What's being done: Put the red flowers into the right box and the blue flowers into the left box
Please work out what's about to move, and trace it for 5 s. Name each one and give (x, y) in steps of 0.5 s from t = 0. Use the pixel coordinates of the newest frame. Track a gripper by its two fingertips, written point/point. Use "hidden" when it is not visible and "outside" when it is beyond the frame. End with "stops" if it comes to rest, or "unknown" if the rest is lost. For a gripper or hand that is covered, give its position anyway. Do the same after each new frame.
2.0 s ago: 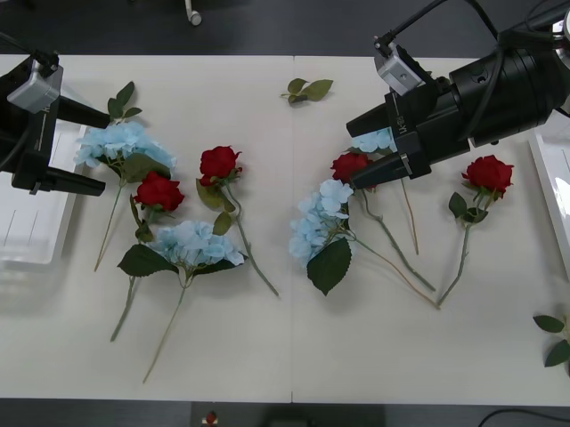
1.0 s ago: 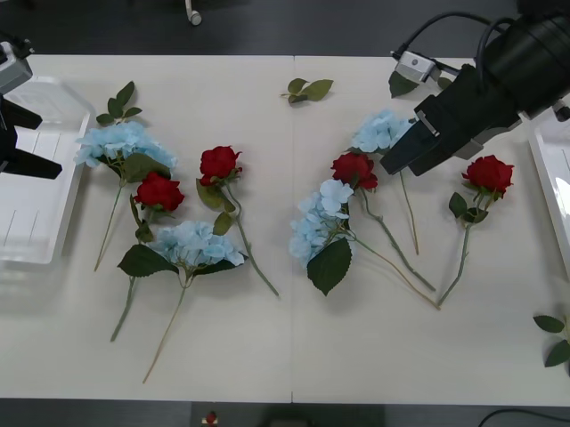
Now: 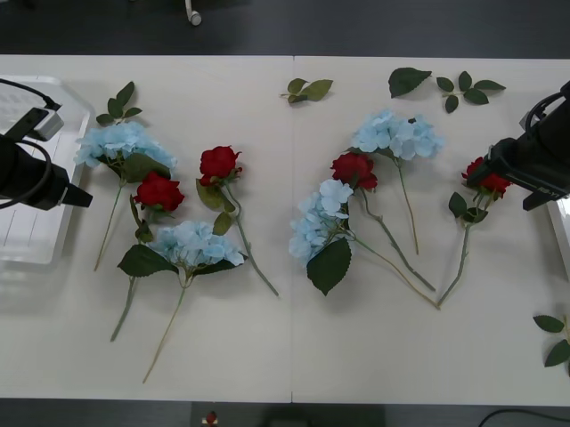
blue hydrangea: (123, 173) (123, 173) (123, 173) (123, 173) (123, 173) (125, 171) (130, 168) (104, 128) (62, 105) (28, 116) (5, 130)
red rose: (477, 208) (477, 208) (477, 208) (477, 208) (477, 208) (477, 209) (477, 211) (473, 190) hidden hidden hidden
robot's left gripper: (85, 200)/(42, 186) (108, 211)/(68, 197) (122, 205)/(83, 189) (124, 205)/(84, 189) (137, 219)/(99, 204) (129, 218)/(113, 212) (121, 215)/(120, 214) (95, 170)/(95, 170) (9, 117)/(8, 116) outside outside
robot's right gripper: (473, 183)/(522, 204) (473, 202)/(518, 218) (467, 210)/(511, 220) (447, 228)/(491, 233) (451, 236)/(495, 239) (449, 238)/(492, 239) (469, 238)/(476, 238) (473, 219)/(473, 219) (559, 139)/(559, 139) outside outside

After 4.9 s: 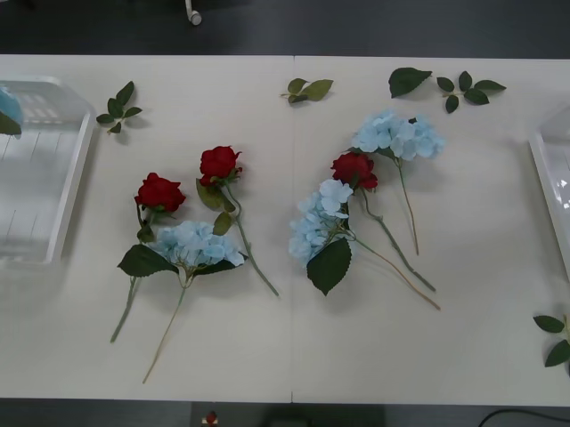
blue hydrangea: (2, 125) (15, 149) (19, 158) (21, 164) stops
blue hydrangea: (399, 160) (399, 160) (399, 160) (399, 160) (399, 160) (399, 160) (399, 160) (399, 160) (400, 161) (413, 146) (477, 70)
robot's left gripper: outside outside (4, 193)/outside outside (18, 159)/outside (99, 241)/(58, 224) (118, 246)/(74, 227) (154, 254)/(112, 235) (163, 257)/(121, 240) (162, 257)/(120, 242) (147, 255)/(135, 250)
robot's right gripper: outside outside outside (508, 153)/(553, 129) (436, 166)/(472, 143) (386, 176)/(421, 159) (384, 179)/(420, 164) (385, 188)/(416, 172) (398, 183)/(405, 180) (412, 172)/(413, 172) (483, 105)/(483, 105)

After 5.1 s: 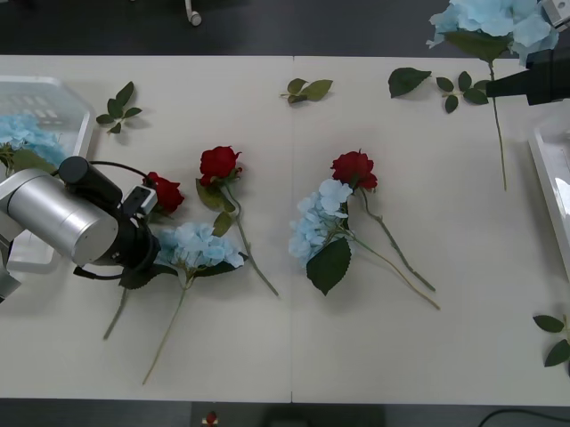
blue hydrangea: (493, 52) (467, 53) (457, 71) (465, 129) (457, 170) (452, 178) (447, 185) stops
red rose: (145, 231) (136, 195) (136, 157) (157, 116) (195, 71) (245, 64) (295, 57) (305, 55) stops
robot's left gripper: (143, 253)/(138, 251) (138, 242)/(137, 242) (129, 187)/(129, 187) (158, 160)/(158, 160) (207, 105)/(207, 105) (255, 79)/(255, 79) (305, 74)/(305, 74) stops
robot's right gripper: (487, 90)/(488, 90) (457, 66)/(457, 66) (446, 107)/(446, 107) (468, 158)/(468, 157) (459, 197)/(462, 195) (447, 215)/(465, 197) (458, 200)/(462, 187) (437, 174)/(420, 157) (385, 209)/(364, 189) (323, 217)/(311, 195) (290, 186)/(284, 173)

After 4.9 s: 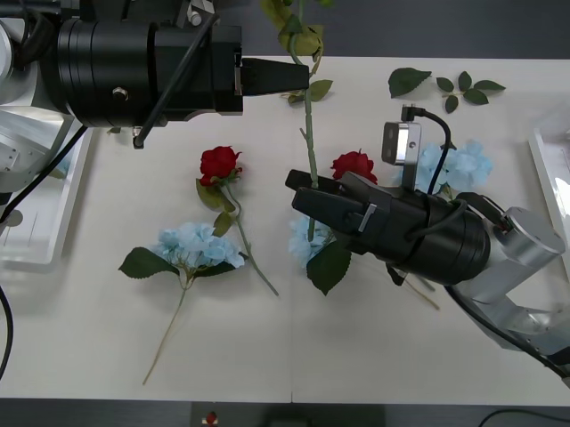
red rose: (305, 55) (305, 54) (303, 50) (336, 56) (418, 75) (500, 94) hidden hidden hidden hidden hidden
robot's left gripper: (305, 75)/(305, 75) (305, 75)/(305, 75) (308, 73)/(302, 77) (314, 67)/(298, 81) (275, 77)/(258, 85) (187, 188)/(161, 165) (139, 256)/(101, 229) (138, 290)/(100, 256) (155, 323)/(121, 291) (179, 327)/(143, 298) (200, 324)/(163, 299)
robot's right gripper: (293, 190)/(286, 175) (283, 171)/(283, 170) (283, 169)/(283, 169) (300, 157)/(299, 156) (394, 174)/(394, 173) (534, 182)/(535, 181) outside outside outside outside outside

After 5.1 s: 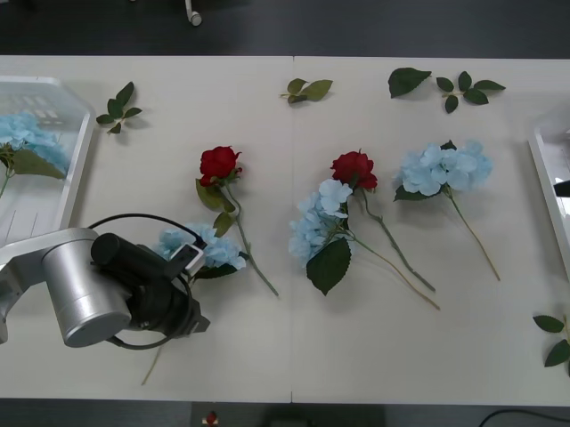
blue hydrangea: (446, 187) (446, 187) (446, 187) (446, 187) (446, 187) (452, 172) (460, 147) (469, 122) (428, 93) (352, 62) (289, 36)
blue hydrangea: (183, 277) (184, 277) (187, 278) (183, 241) (178, 205) (142, 168) (84, 132) (27, 95) (4, 91) (5, 110) (5, 125)
robot's left gripper: (205, 324)/(168, 298) (201, 314)/(176, 295) (193, 316)/(182, 307) (190, 304)/(190, 304) (181, 255)/(180, 255) (136, 192)/(136, 192) (16, 137)/(15, 137) outside outside outside outside
robot's right gripper: (560, 189)/outside (501, 207)/(538, 188) (460, 213)/(497, 190) (447, 222)/(481, 200) (448, 223)/(482, 203) (440, 223)/(460, 212) (448, 214)/(449, 214) (457, 185)/(457, 185) (451, 118)/(451, 118) (338, 75)/(338, 75) (260, 67)/(260, 67)

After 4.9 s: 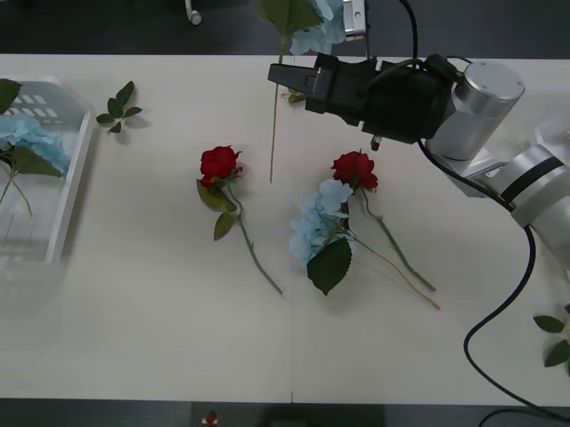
blue hydrangea: (292, 37) (275, 31) (258, 24) (253, 19) (253, 18) (253, 18) (254, 17) (252, 15) (171, 11) (90, 7) hidden
robot's left gripper: outside outside (15, 118)/(23, 111) (119, 140)/(137, 138) (217, 150)/(219, 142) (256, 166)/(255, 160) (266, 163)/(266, 163) (267, 160)/(267, 160) (235, 135)/(235, 135) (112, 90)/(112, 90) outside
robot's right gripper: (269, 68)/(269, 68) (230, 54)/(230, 54) (226, 54)/(226, 54) (225, 46)/(225, 47) (225, 46)/(225, 46) (225, 46)/(225, 46) (225, 46)/(225, 46) (221, 45)/(227, 49) (214, 45)/(230, 51) (272, 88)/(284, 63) (324, 147)/(349, 123)

